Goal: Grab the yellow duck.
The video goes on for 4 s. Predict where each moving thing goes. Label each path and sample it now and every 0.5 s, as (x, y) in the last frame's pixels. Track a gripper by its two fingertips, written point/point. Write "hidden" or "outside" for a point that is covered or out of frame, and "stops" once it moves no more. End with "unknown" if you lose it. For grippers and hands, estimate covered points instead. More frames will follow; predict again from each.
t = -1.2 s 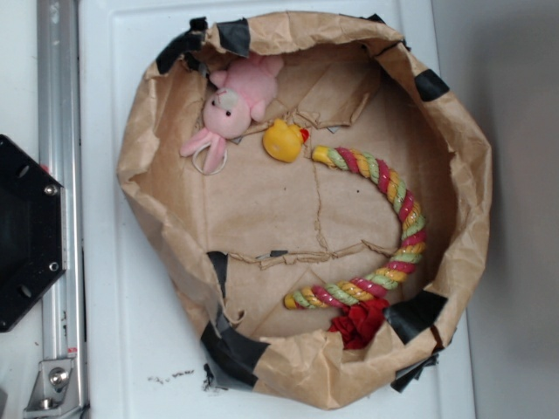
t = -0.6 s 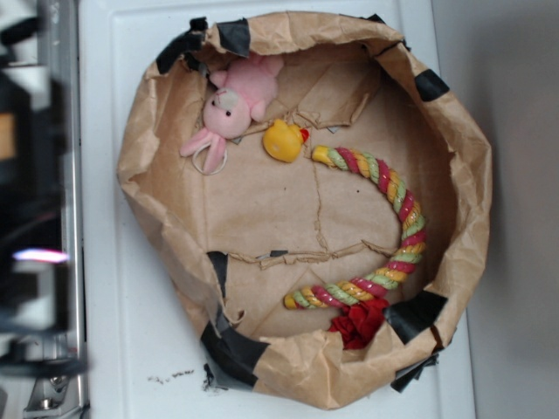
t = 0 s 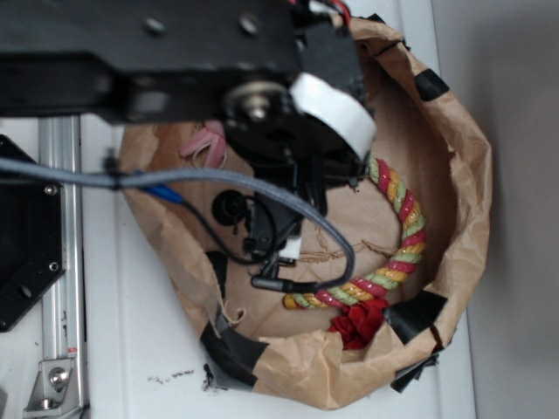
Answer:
yellow rubber duck: hidden hidden (285, 141) (285, 141) (279, 146) (274, 153) (274, 155) (274, 153) (273, 147)
black robot gripper: (271, 209)/(292, 113) (277, 200)/(302, 109) (292, 185)/(323, 101) (288, 185)/(320, 102) (272, 189)/(301, 107) (268, 188)/(294, 109) (271, 186)/(294, 113) (270, 180)/(291, 117) (267, 169)/(285, 121)

